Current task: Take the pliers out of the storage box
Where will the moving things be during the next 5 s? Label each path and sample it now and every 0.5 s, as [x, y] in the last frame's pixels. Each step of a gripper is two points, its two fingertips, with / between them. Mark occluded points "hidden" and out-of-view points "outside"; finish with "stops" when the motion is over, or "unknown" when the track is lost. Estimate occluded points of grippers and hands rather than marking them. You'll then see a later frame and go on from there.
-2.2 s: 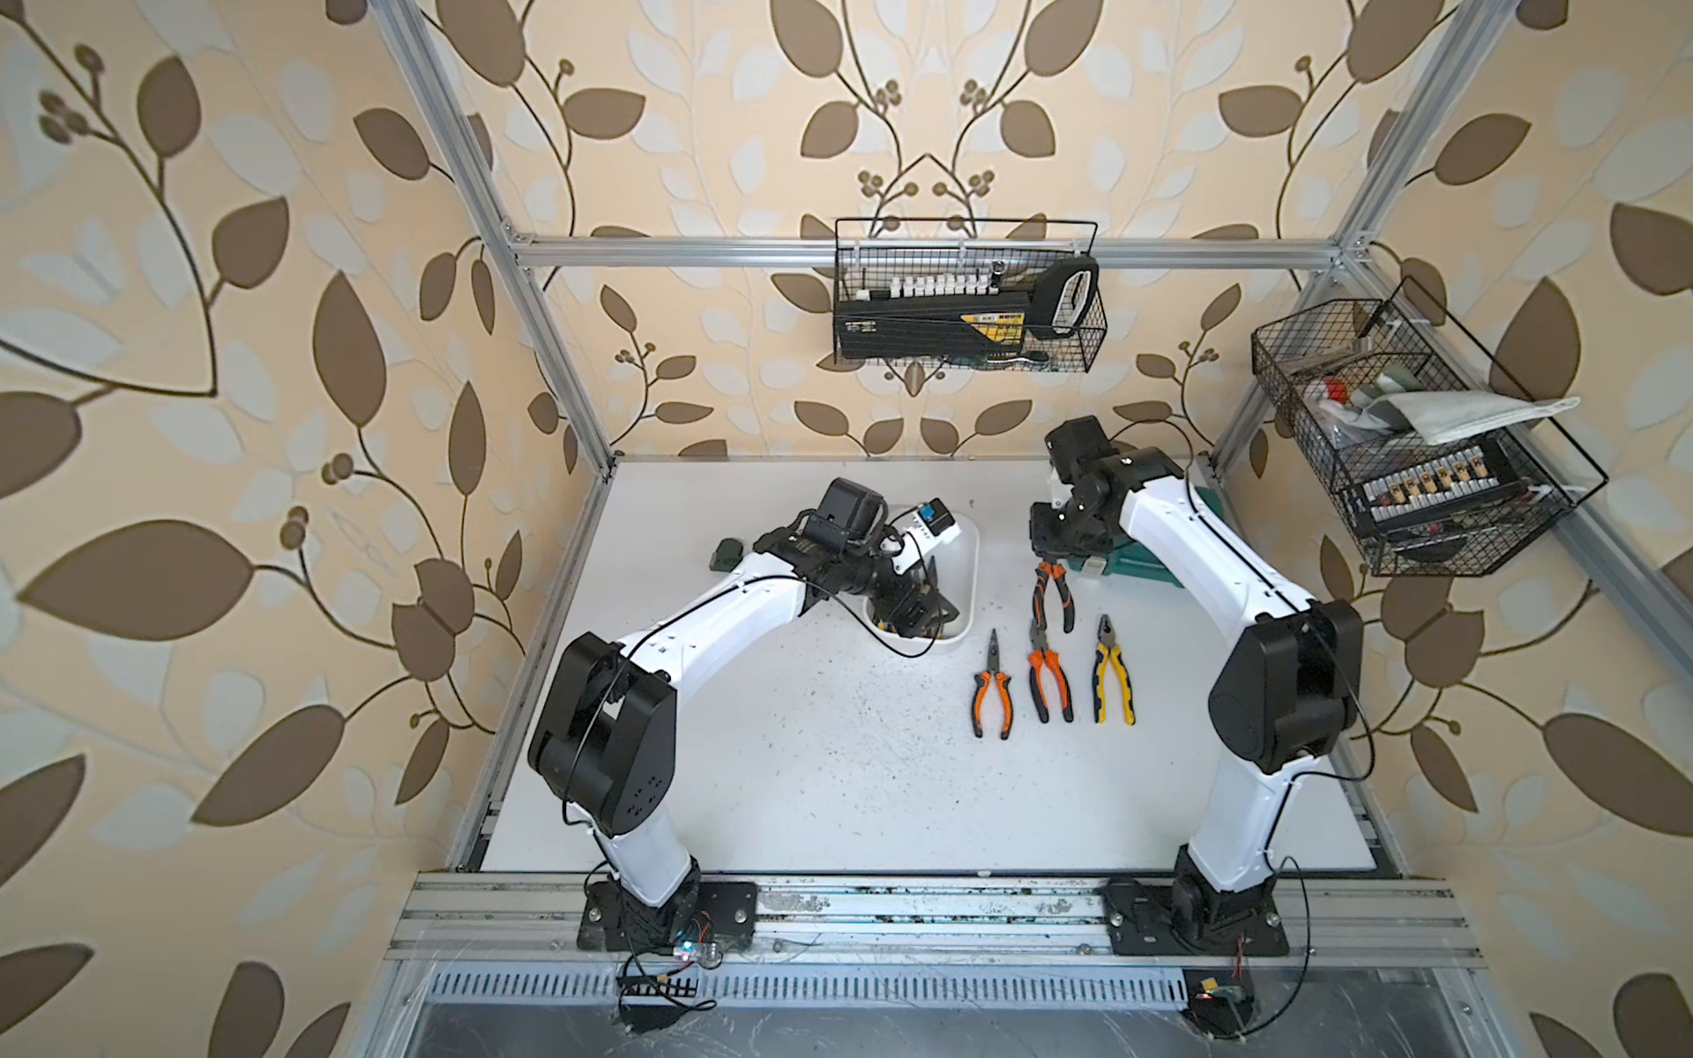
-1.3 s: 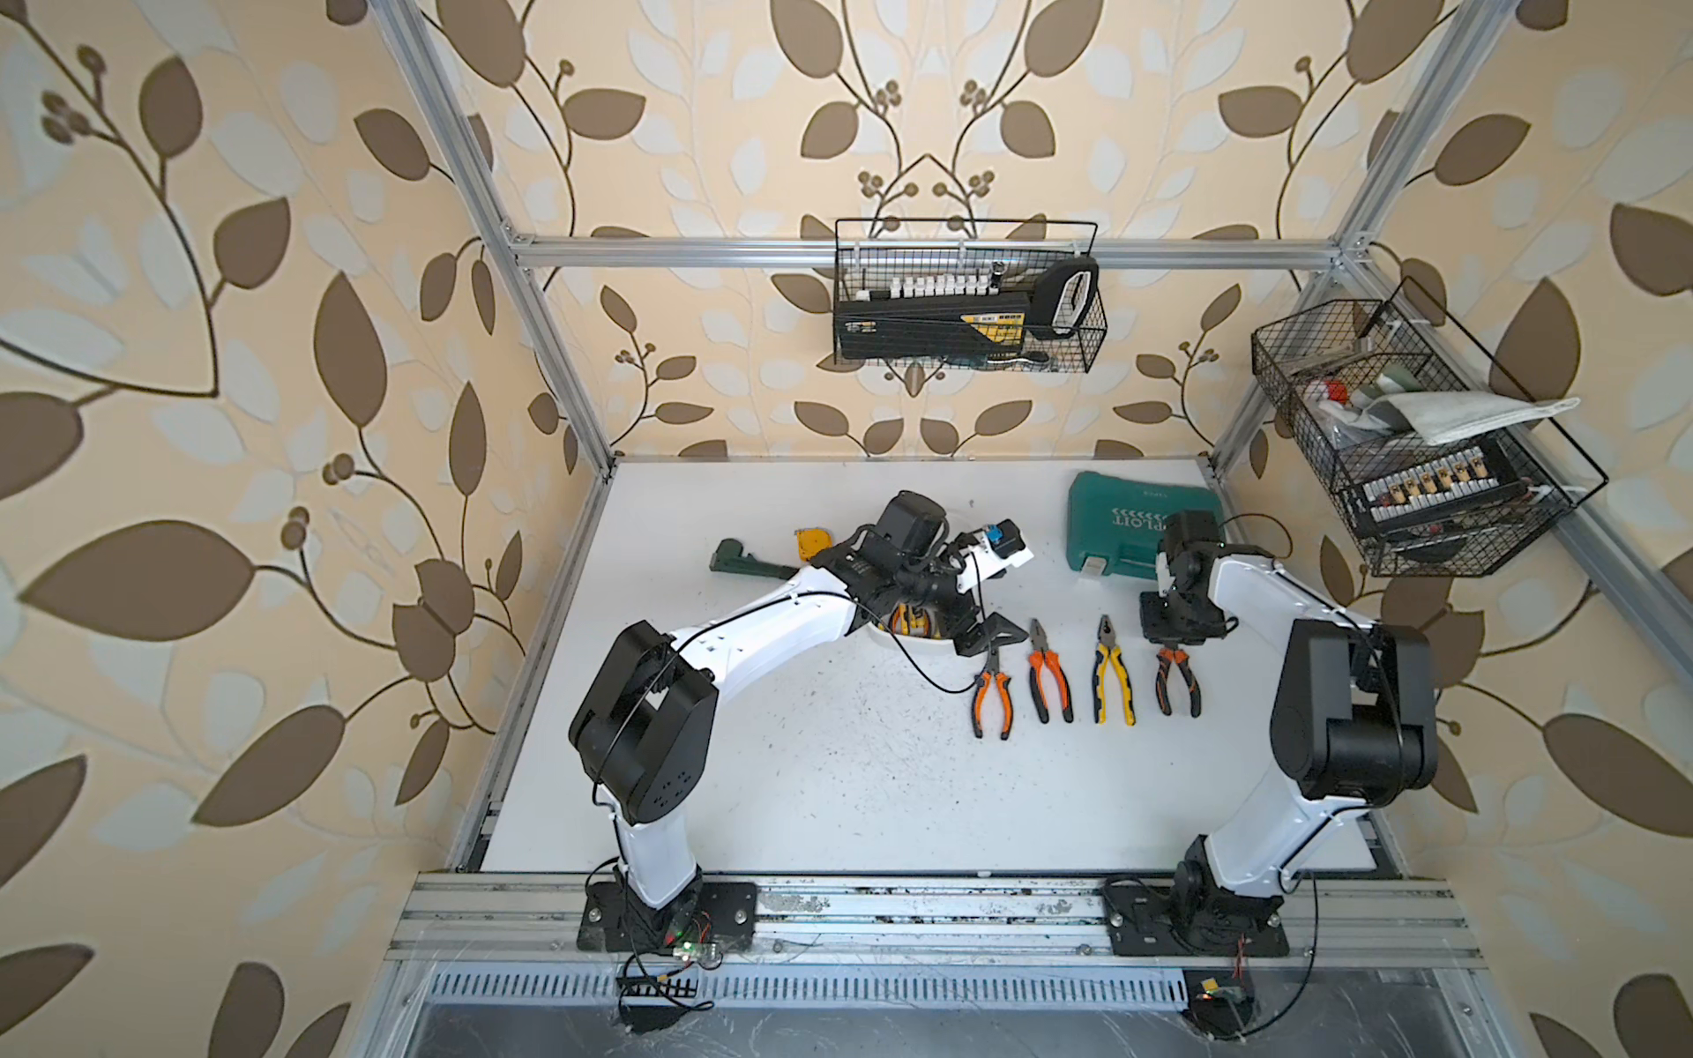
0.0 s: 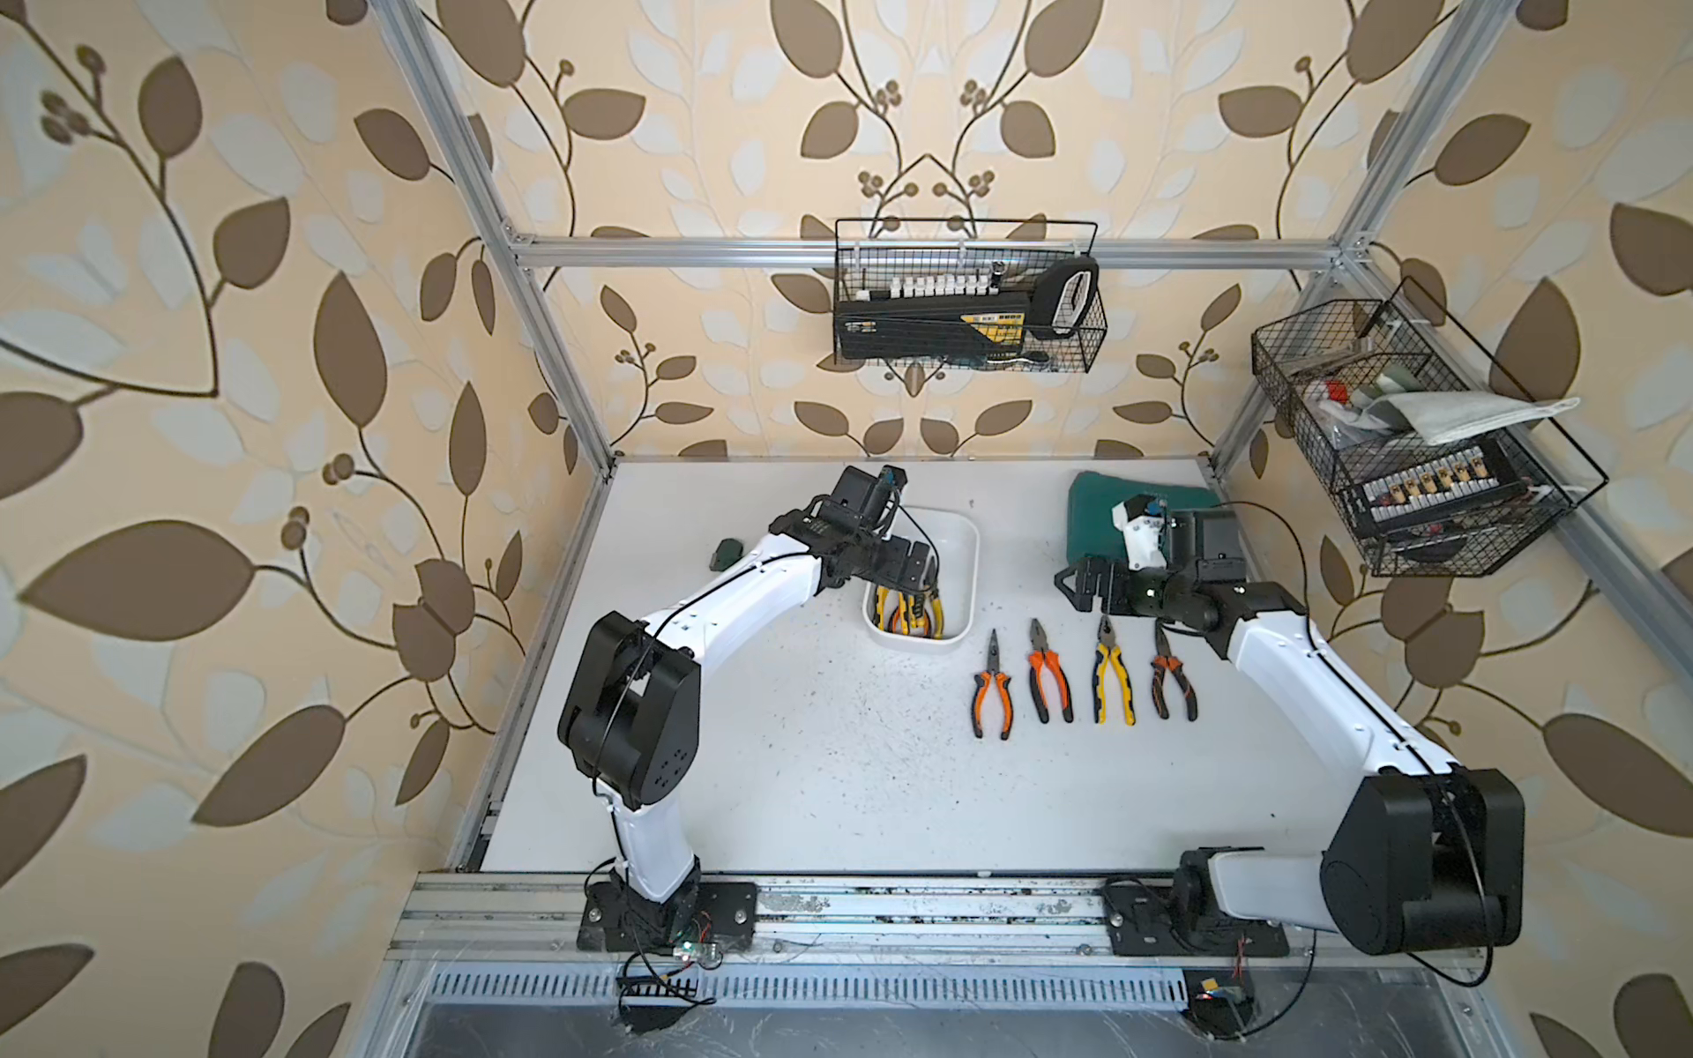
large yellow combination pliers: [915, 592] [915, 592] [915, 592] [915, 592] [913, 591] [911, 590] [905, 589] [896, 587] [886, 585] stops
robot's left gripper: [864, 548]/[923, 568] [893, 554]/[937, 566] [925, 558]/[957, 571] [919, 572]/[950, 586] [928, 577]/[952, 587] [938, 579]/[946, 582] [923, 574]/[929, 577] [916, 565]/[925, 568] [912, 571]/[938, 585] [922, 579]/[942, 593] [921, 580]/[929, 585]
robot's right gripper: [1056, 580]/[1111, 584] [1013, 595]/[1062, 585] [1014, 615]/[1063, 604] [1015, 620]/[1064, 609] [1012, 627]/[1060, 615] [1013, 625]/[1063, 612] [1013, 623]/[1063, 611] [994, 624]/[1042, 609] stops

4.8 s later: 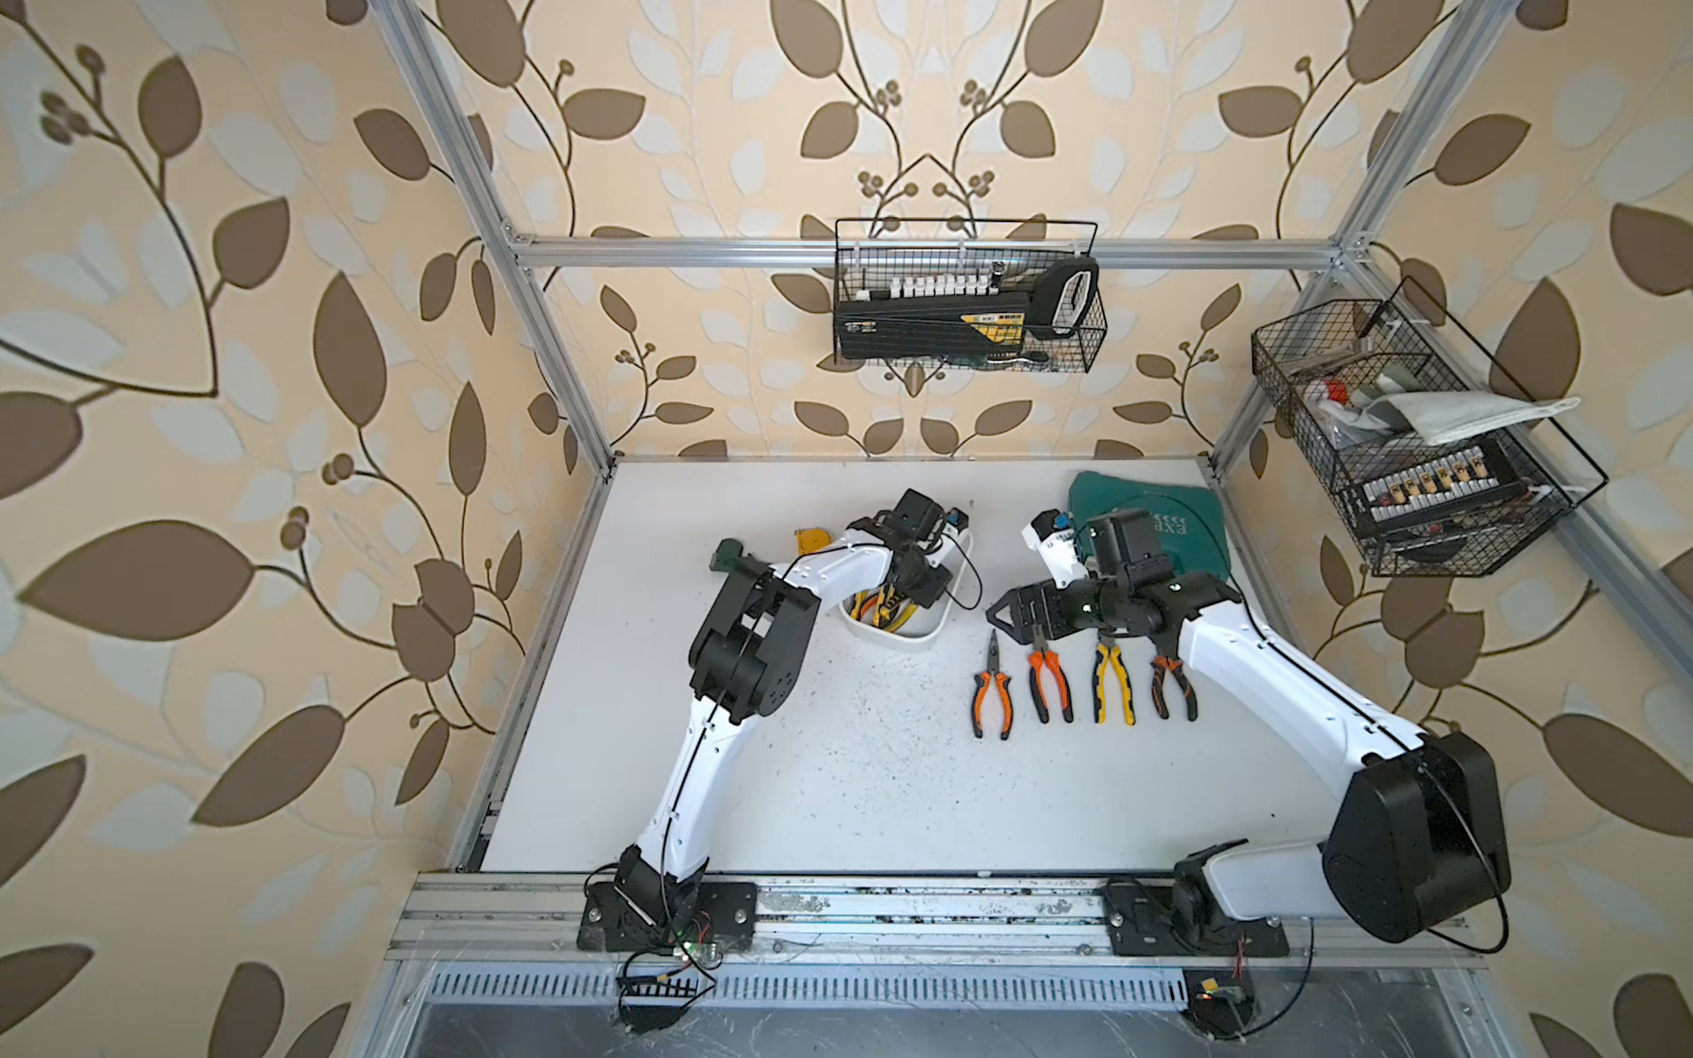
small yellow and black pliers: [894, 587] [884, 576] [848, 564] [795, 582] [774, 631] [772, 650] stops
robot's left gripper: [928, 582]/[934, 587] [913, 558]/[920, 562] [896, 519]/[904, 521] [813, 546]/[822, 547] [788, 603]/[796, 604] [785, 622]/[793, 623] [772, 625]/[797, 625] [752, 608]/[807, 615] [765, 627]/[820, 642] [758, 649]/[809, 664] [767, 655]/[791, 662]
robot's right gripper: [988, 616]/[1038, 601] [976, 610]/[1023, 596] [948, 618]/[994, 600] [886, 631]/[930, 606] [848, 641]/[891, 612] [831, 638]/[876, 610] [842, 642]/[890, 615] [864, 620]/[918, 596] stops

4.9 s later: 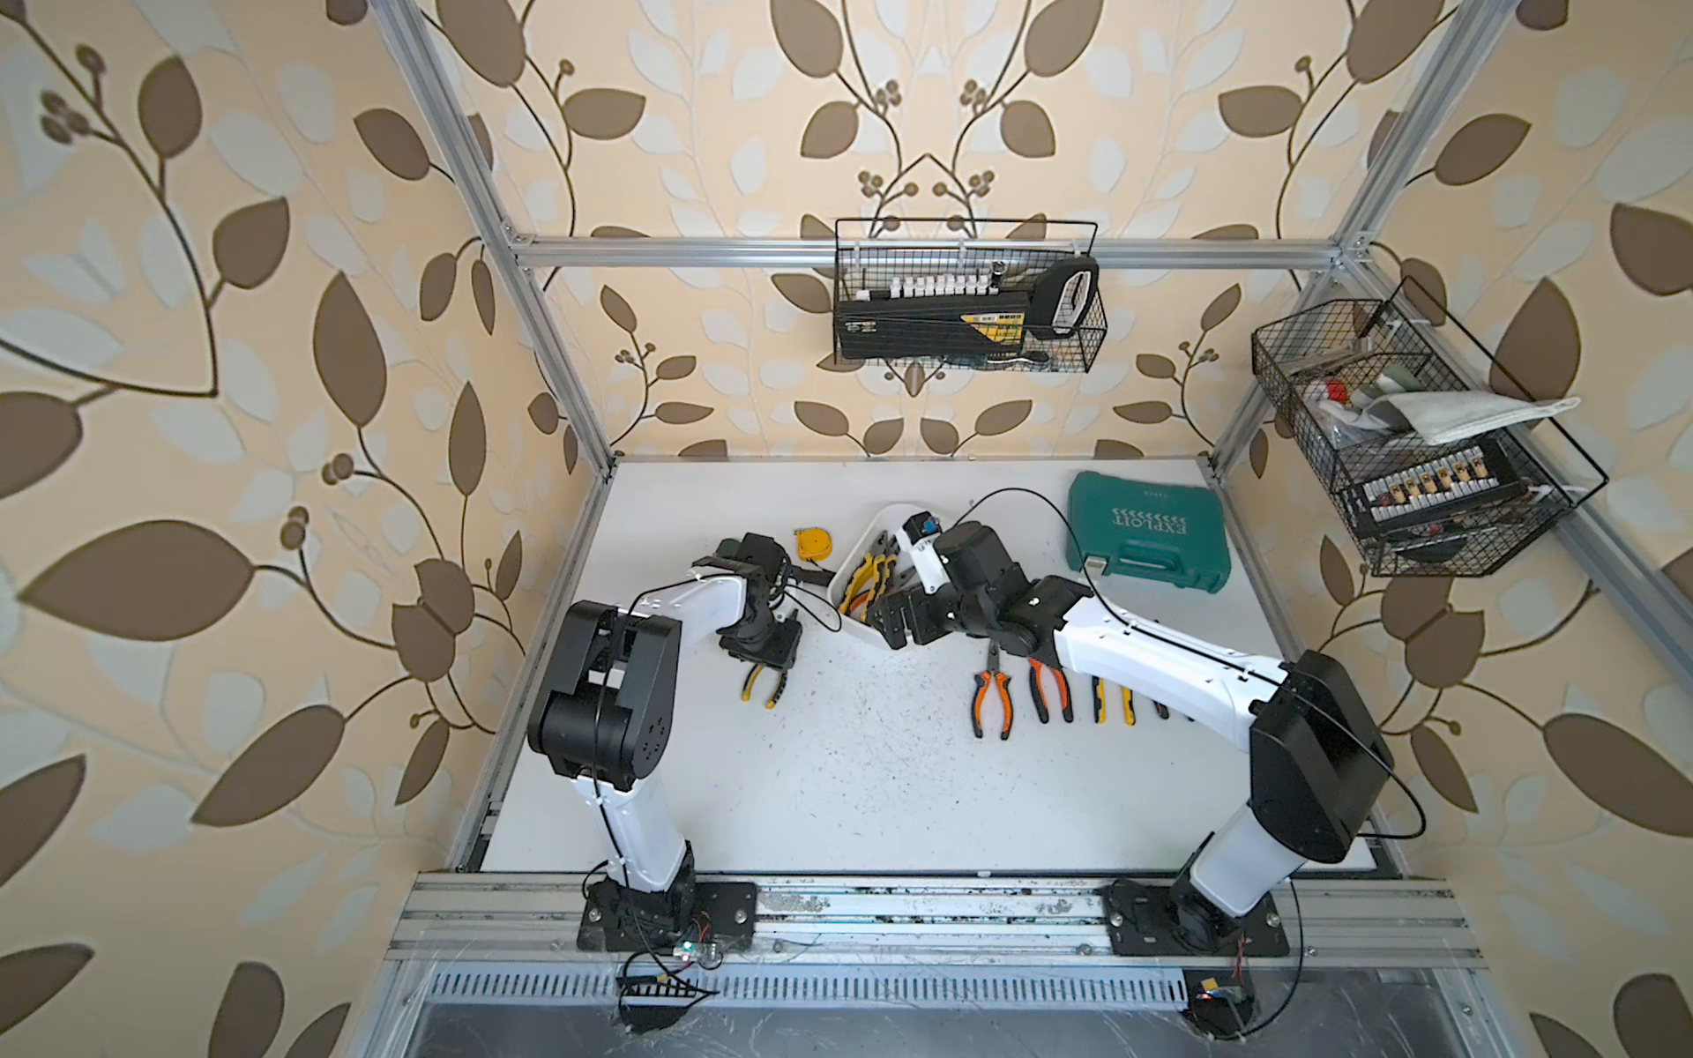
robot's left gripper: [764, 656]/[792, 665] [752, 658]/[807, 675] [770, 604]/[824, 629] [784, 592]/[831, 630] stops
robot's right gripper: [869, 616]/[924, 594] [869, 617]/[925, 598] [895, 582]/[954, 585] [876, 548]/[909, 556] [887, 546]/[909, 554] [887, 560]/[898, 566] [877, 550]/[889, 559] [882, 560]/[894, 568] [874, 560]/[876, 562] [891, 593]/[903, 596] [855, 572]/[894, 571]

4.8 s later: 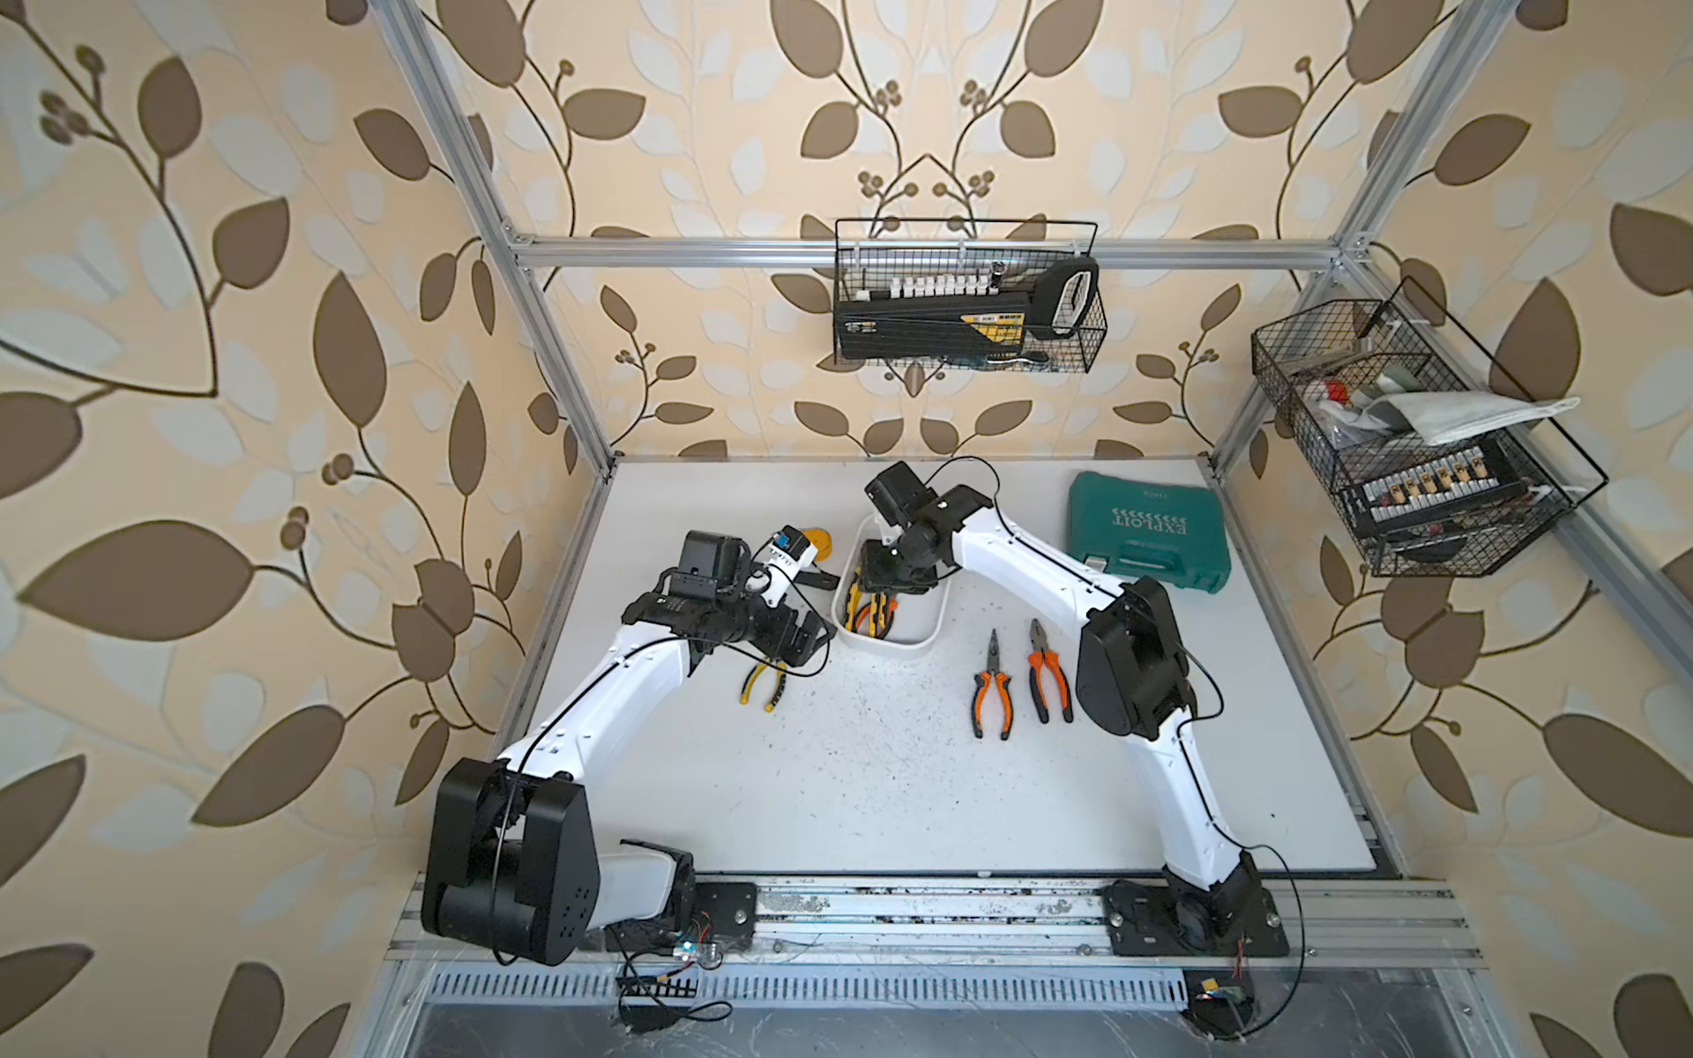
large yellow combination pliers: [870, 587] [878, 587] [911, 587] [923, 585] [921, 585] [919, 585] [918, 585] [916, 574] [932, 595] [932, 695] [929, 735]
yellow-handled pliers: [865, 585] [869, 587] [899, 587] [913, 587] stops
orange-handled pliers: [881, 600] [883, 602] [913, 603] [928, 603] stops
robot's left gripper: [785, 599]/[833, 631] [785, 599]/[833, 631] [785, 599]/[833, 631] [785, 600]/[833, 632] [785, 600]/[833, 632] [785, 601]/[833, 633] [785, 602]/[833, 634] [788, 595]/[834, 630] [803, 589]/[841, 636] [808, 636]/[838, 695] [813, 644]/[844, 702]
robot's right gripper: [862, 585]/[891, 586] [869, 599]/[905, 595] [922, 598]/[937, 597] [892, 567]/[920, 566] [887, 566]/[918, 563] [888, 577]/[917, 566] [892, 577]/[911, 570] [888, 537]/[909, 533] [912, 565]/[934, 560] [898, 681]/[920, 672] [906, 709]/[928, 701]

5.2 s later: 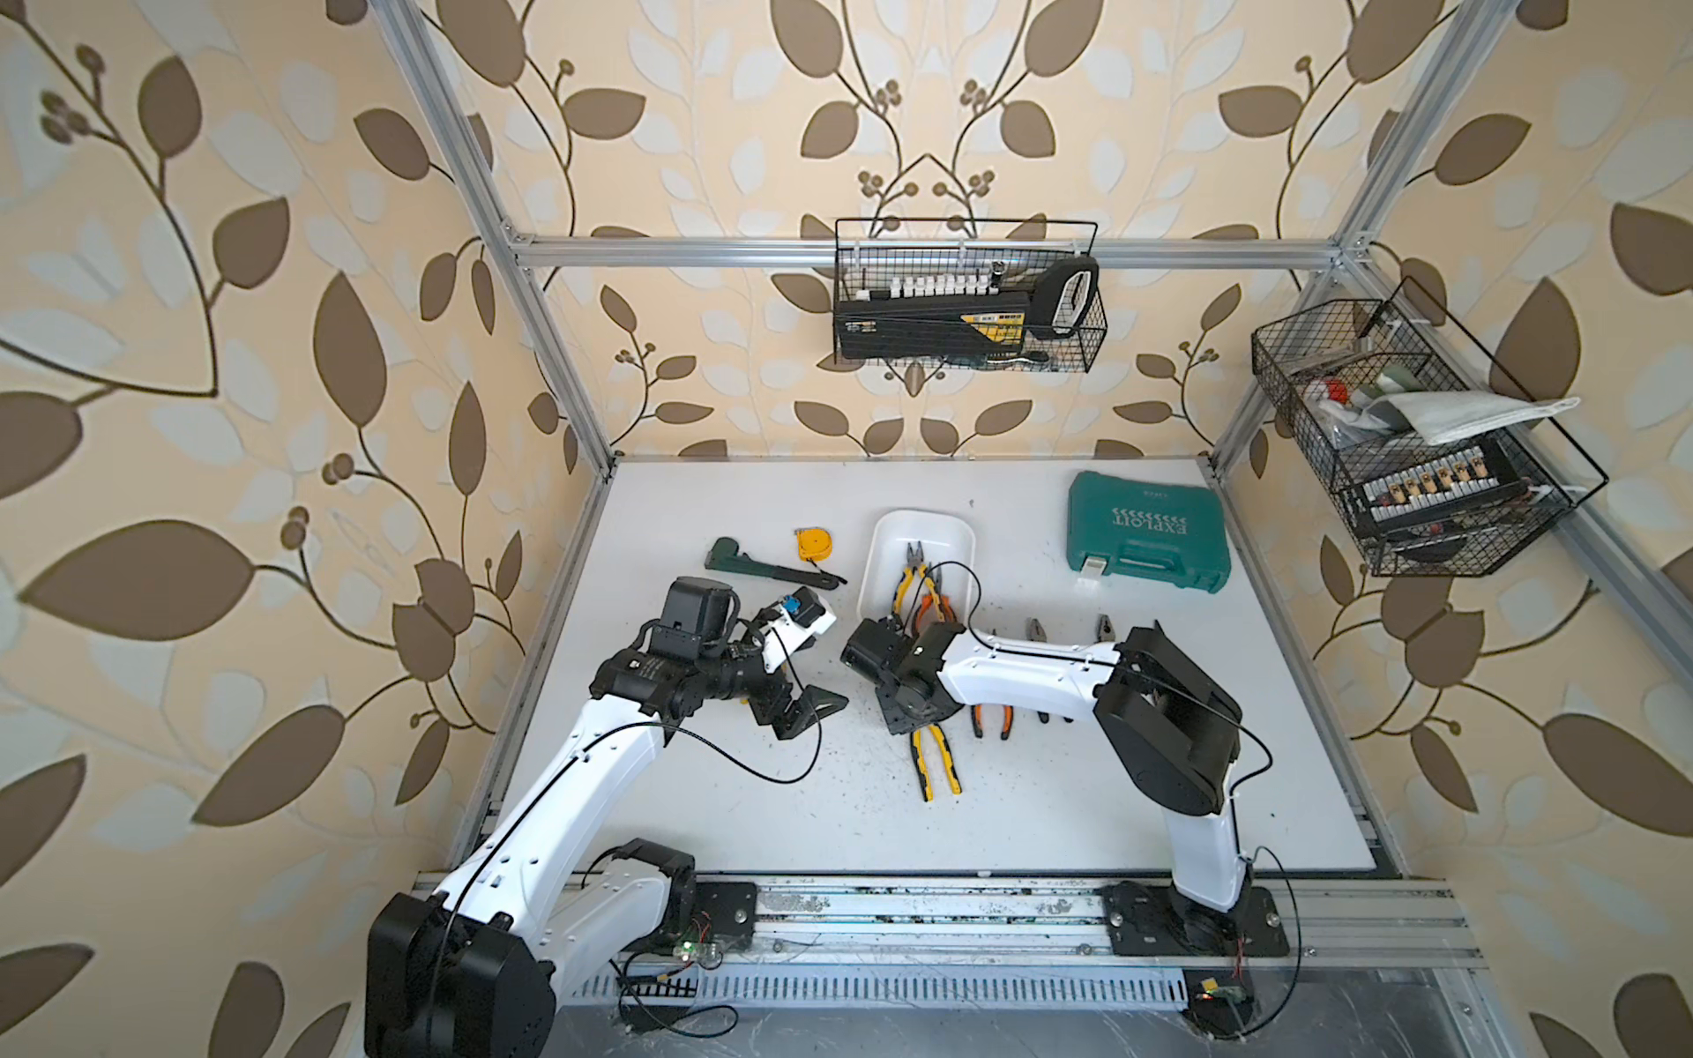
robot's left gripper: [813, 644]/[844, 702] [796, 624]/[840, 668] [816, 546]/[872, 563] [884, 550]/[936, 566] [899, 563]/[948, 576] [905, 571]/[939, 579] [909, 573]/[933, 579] [906, 552]/[930, 560] [885, 567]/[926, 579] [892, 591]/[923, 599] [892, 589]/[919, 596]
robot's right gripper: [906, 713]/[929, 704] [903, 707]/[953, 687] [966, 625]/[1028, 614] [968, 622]/[1027, 610] [973, 621]/[1032, 610] [976, 621]/[1034, 610] [975, 621]/[1034, 610] [970, 618]/[1027, 610] stops

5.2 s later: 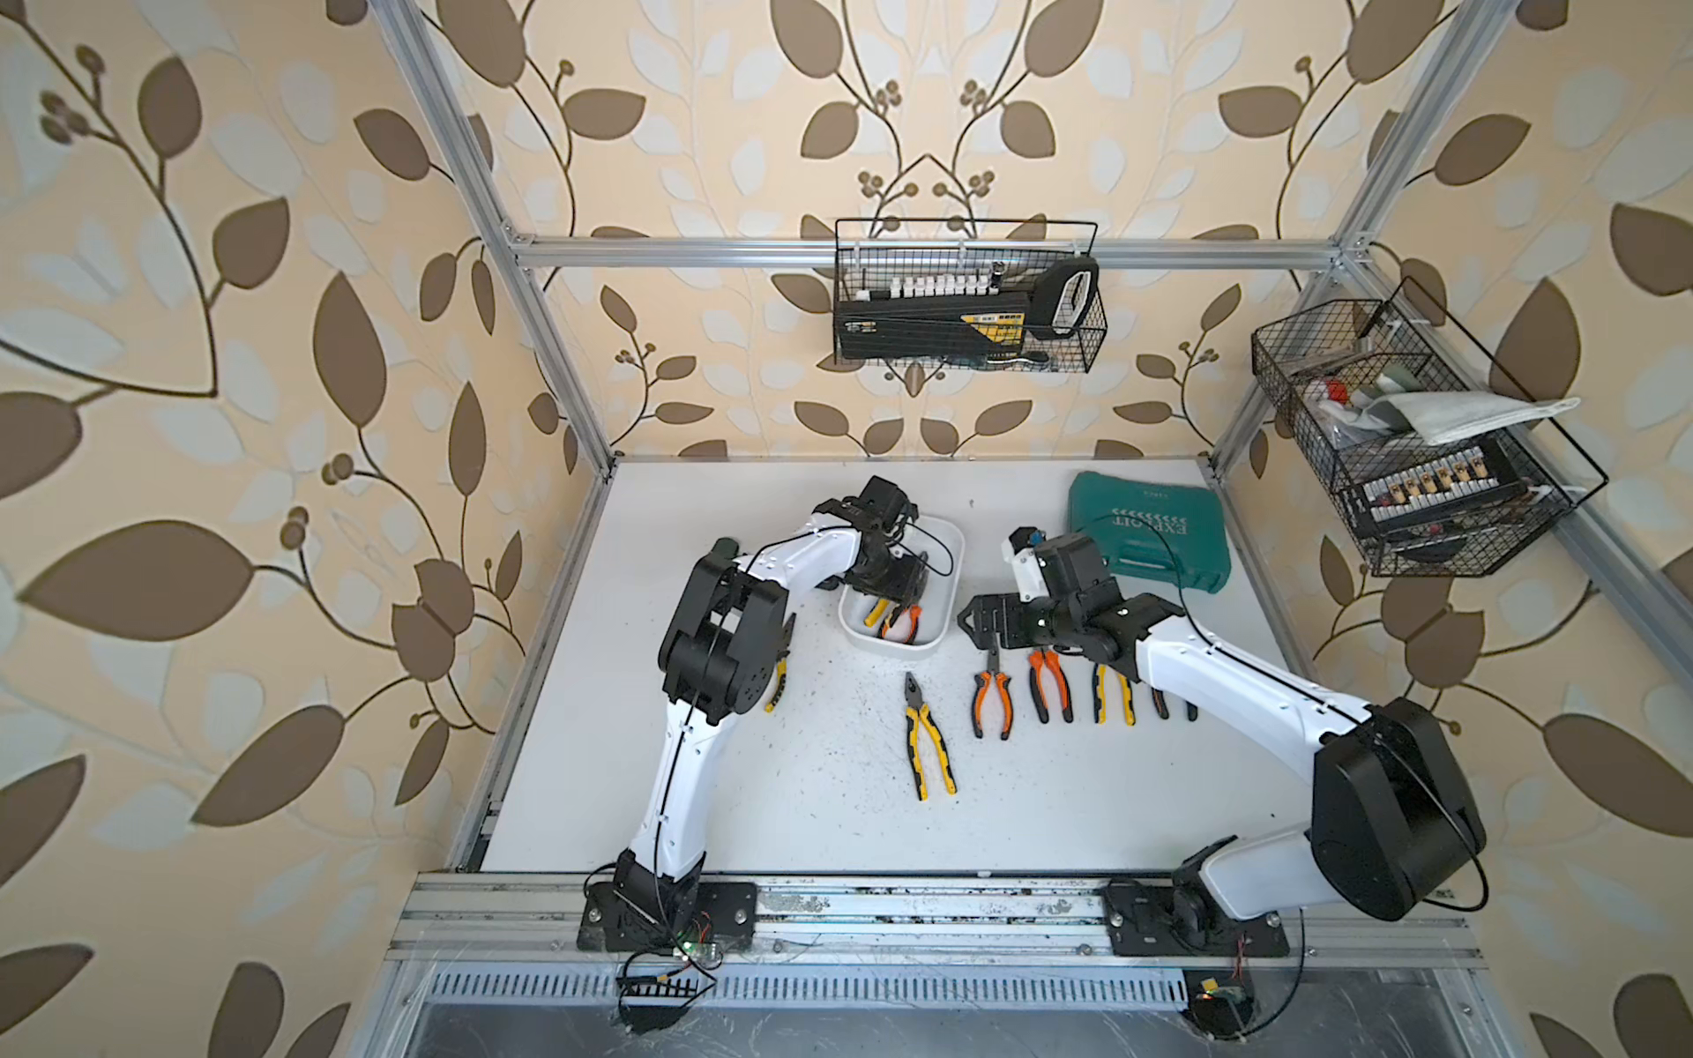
robot's left gripper: [890, 588]/[917, 596] [892, 559]/[919, 568] [878, 554]/[909, 570] [880, 568]/[908, 590] [890, 563]/[915, 584] [894, 568]/[909, 580] [893, 557]/[909, 567] [887, 541]/[891, 544] [868, 549]/[894, 566] stops
robot's right gripper: [960, 620]/[1016, 616] [957, 615]/[1013, 612] [952, 614]/[1006, 612] [948, 602]/[1004, 600] [952, 603]/[1008, 599] [952, 604]/[1008, 601] [951, 600]/[1007, 599] [942, 603]/[991, 600] [919, 620]/[969, 610] stops

